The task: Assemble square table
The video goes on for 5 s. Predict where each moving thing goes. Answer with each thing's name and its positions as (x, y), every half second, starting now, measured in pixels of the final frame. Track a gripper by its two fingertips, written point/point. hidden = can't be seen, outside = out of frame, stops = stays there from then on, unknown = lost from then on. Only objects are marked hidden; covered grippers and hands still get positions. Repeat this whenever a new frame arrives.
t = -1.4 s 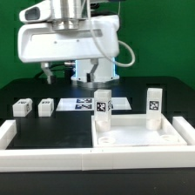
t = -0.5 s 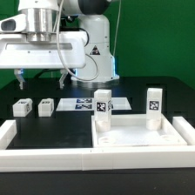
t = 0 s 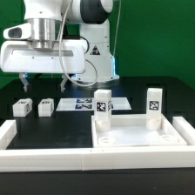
gripper: (30, 91)/(56, 92) (32, 91)/(58, 92) (39, 94)/(64, 93) (39, 96)/(64, 92) (39, 96)/(64, 92) (34, 97)/(59, 96) (34, 99)/(59, 98) (31, 103)/(56, 103) (33, 105)/(58, 104) (38, 106)/(62, 104) (40, 109)/(59, 106)

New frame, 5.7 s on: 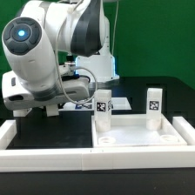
white table leg with tags: (52, 108) (57, 99) (63, 84) (64, 89) (65, 80) (63, 76) (64, 67) (88, 71) (111, 74) (126, 79) (137, 86)
gripper: (46, 109)/(57, 107) (50, 103)/(60, 101) (57, 83)/(68, 82) (57, 92)/(69, 90) (58, 82)/(70, 81) (56, 74)/(70, 73) (57, 65)/(71, 64) (90, 66)/(105, 65) (108, 71)/(123, 68) (112, 74)/(127, 72) (129, 81)/(145, 79)

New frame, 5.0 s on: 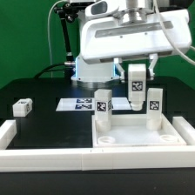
white table leg with tags: (137, 86) (145, 92) (166, 100) (174, 107) (173, 111) (170, 113) (171, 115) (173, 117) (174, 117) stops
gripper: (129, 81)/(145, 79) (135, 86)/(151, 85) (162, 95)/(178, 94) (166, 100)/(182, 99) (165, 106)/(182, 105) (162, 108)/(178, 106) (159, 109)/(176, 108) (165, 113)/(181, 112) (162, 114)/(185, 112) (156, 114)/(191, 112) (163, 99)/outside

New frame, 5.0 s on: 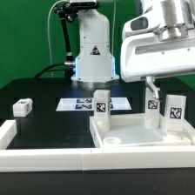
white table leg with tags: (175, 116) (175, 116) (175, 116) (175, 116) (175, 116) (171, 116) (167, 116) (168, 115) (169, 115) (172, 115) (172, 115)
white square tabletop: (137, 132) (137, 132) (137, 132) (137, 132) (137, 132) (137, 131) (135, 131) (134, 131) stops
white table leg with tags: (102, 111) (102, 111) (102, 111) (102, 111) (102, 111) (103, 110) (102, 109) (100, 110) (97, 110) stops
white table leg with tags: (152, 108) (152, 108) (152, 108) (152, 108) (152, 108) (154, 108) (153, 108) (151, 108) (147, 107) stops
gripper: (163, 99)/outside (162, 108)/outside (155, 110)/(190, 103) (152, 109)/(187, 104) (157, 108)/(192, 104) (160, 108)/(176, 106) (158, 108)/(175, 107) (161, 107)/(177, 107) (165, 106)/(178, 108) (159, 105)/(187, 108) (157, 107)/(193, 106)

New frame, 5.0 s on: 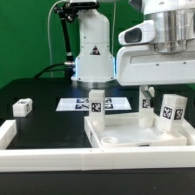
white square tabletop: (133, 131) (133, 131) (133, 131) (133, 131) (133, 131) (134, 131) (135, 131) (139, 130) stops
white table leg with tags: (97, 110) (97, 110) (97, 110) (97, 110) (97, 110) (98, 111) (99, 110) (103, 109) stops
white table leg with tags: (147, 107) (147, 107) (147, 107) (147, 107) (146, 107) (146, 107) (148, 107) (151, 106) stops
gripper: (157, 107)/(193, 106) (154, 108)/(190, 105) (157, 110)/(186, 105) (164, 109)/(179, 106) (165, 109)/(178, 106) (164, 108)/(179, 107) (166, 108)/(182, 108) (167, 107)/(182, 108) (161, 106)/(191, 108) (158, 107)/(193, 105) (159, 109)/(192, 104)

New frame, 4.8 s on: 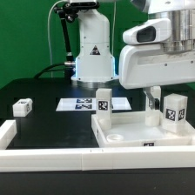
white table leg with tags: (104, 109) (104, 109) (104, 109) (104, 108) (104, 108) (108, 107) (111, 107) stops
white table leg with tags: (153, 106) (153, 106) (153, 106) (153, 106) (153, 106) (158, 106) (160, 106) stops
gripper: (159, 108)/(193, 104) (159, 110)/(188, 104) (163, 110)/(184, 105) (168, 108)/(179, 106) (166, 108)/(181, 106) (166, 108)/(183, 108) (168, 107)/(183, 108) (173, 106)/(185, 109) (167, 105)/(191, 110) (163, 106)/outside (163, 107)/outside

